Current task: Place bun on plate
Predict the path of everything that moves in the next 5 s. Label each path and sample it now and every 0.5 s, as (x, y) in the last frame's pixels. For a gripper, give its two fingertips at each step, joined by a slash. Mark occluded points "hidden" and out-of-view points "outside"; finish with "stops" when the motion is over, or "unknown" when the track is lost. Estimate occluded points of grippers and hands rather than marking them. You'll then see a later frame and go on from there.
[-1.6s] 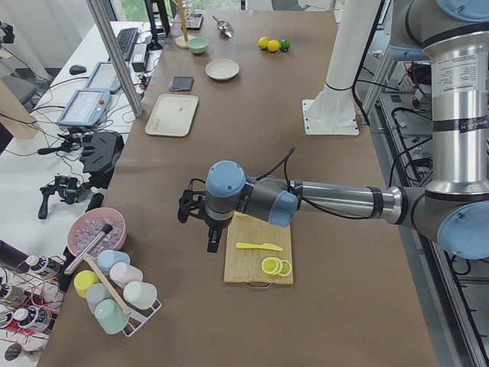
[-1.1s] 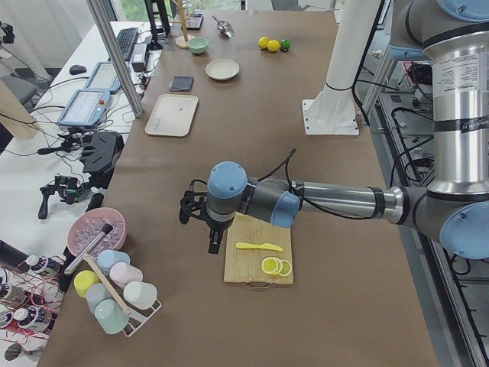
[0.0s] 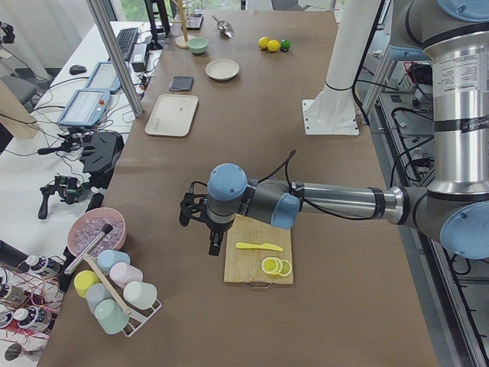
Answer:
robot's left gripper: (214, 250)/(218, 223) (213, 250)/(218, 223) (214, 251)/(219, 224) (216, 253)/(221, 226) (216, 253)/(220, 226) (217, 253)/(221, 226) (217, 253)/(221, 226) (210, 246)/(216, 220) (204, 243)/(210, 217) stops
robot's right gripper: (244, 8)/(245, 2) (245, 8)/(246, 2) (244, 7)/(245, 2) (244, 8)/(245, 2) (244, 8)/(245, 2) (244, 8)/(245, 2) (243, 9)/(244, 3) (239, 14)/(239, 9) (230, 30)/(229, 25) (225, 55)/(224, 49) (229, 66)/(229, 59)

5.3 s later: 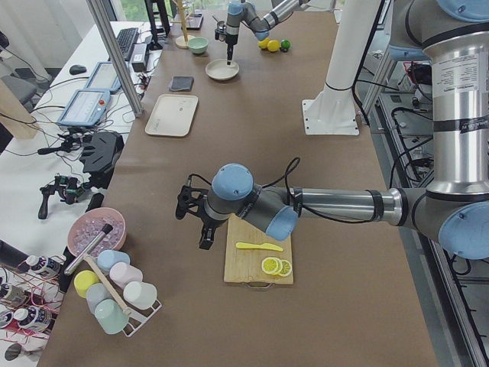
round cream plate: (222, 70) (220, 71) (217, 74) (218, 86) (228, 99) (238, 111) stops
robot's left gripper: (202, 243)/(208, 216) (202, 241)/(208, 214) (203, 243)/(208, 216) (203, 244)/(209, 217) (203, 244)/(209, 217) (202, 243)/(207, 216) (203, 236)/(207, 210) (217, 215)/(219, 192) (231, 213)/(231, 193) (237, 217)/(238, 197) (239, 217)/(241, 200)
robot's right gripper: (229, 66)/(229, 61) (226, 65)/(226, 64) (218, 64)/(218, 64) (221, 79)/(221, 78) (236, 98)/(236, 98) (240, 102)/(240, 102) (238, 101)/(239, 98) (234, 89)/(236, 85) (231, 84)/(234, 80) (228, 81)/(231, 77) (225, 72)/(228, 68)

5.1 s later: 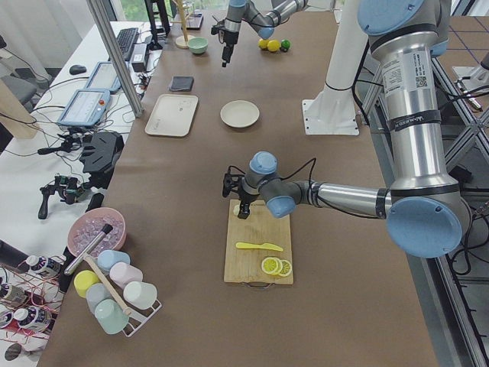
small pale bun: (242, 210) (242, 211) (242, 212) (236, 198) (225, 172) (226, 141) (234, 115) (240, 111) stops
robot's left gripper: (240, 217)/(241, 201) (240, 217)/(241, 206) (241, 217)/(242, 209) (238, 210)/(239, 206) (226, 183)/(226, 179) (223, 135)/(223, 131) (236, 114)/(235, 110) (240, 111)/(240, 108) (242, 116)/(241, 112) stops
robot's right gripper: (224, 70)/(228, 66) (222, 57)/(224, 50) (226, 36)/(225, 29) (230, 14)/(228, 7) (239, 9)/(238, 2) (246, 5)/outside (251, 2)/outside stops

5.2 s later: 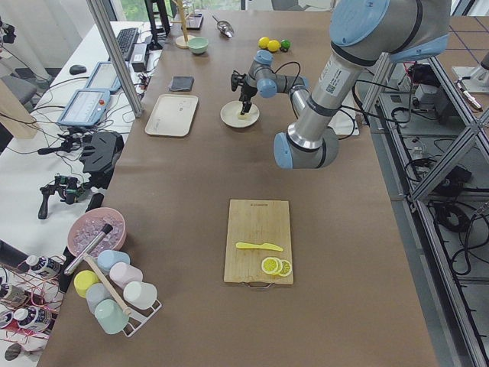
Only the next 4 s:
robot's left gripper: (242, 115)/(241, 103) (228, 115)/(229, 102) (199, 136)/(203, 123) (173, 172)/(180, 154) (173, 241)/(182, 216) (199, 276)/(206, 248) (201, 278)/(208, 250) (201, 278)/(208, 249) (198, 275)/(206, 246)
robot's right gripper: (251, 2)/outside (250, 3)/outside (250, 2)/outside (250, 3)/outside (251, 4)/outside (249, 4)/outside (243, 4)/outside stops

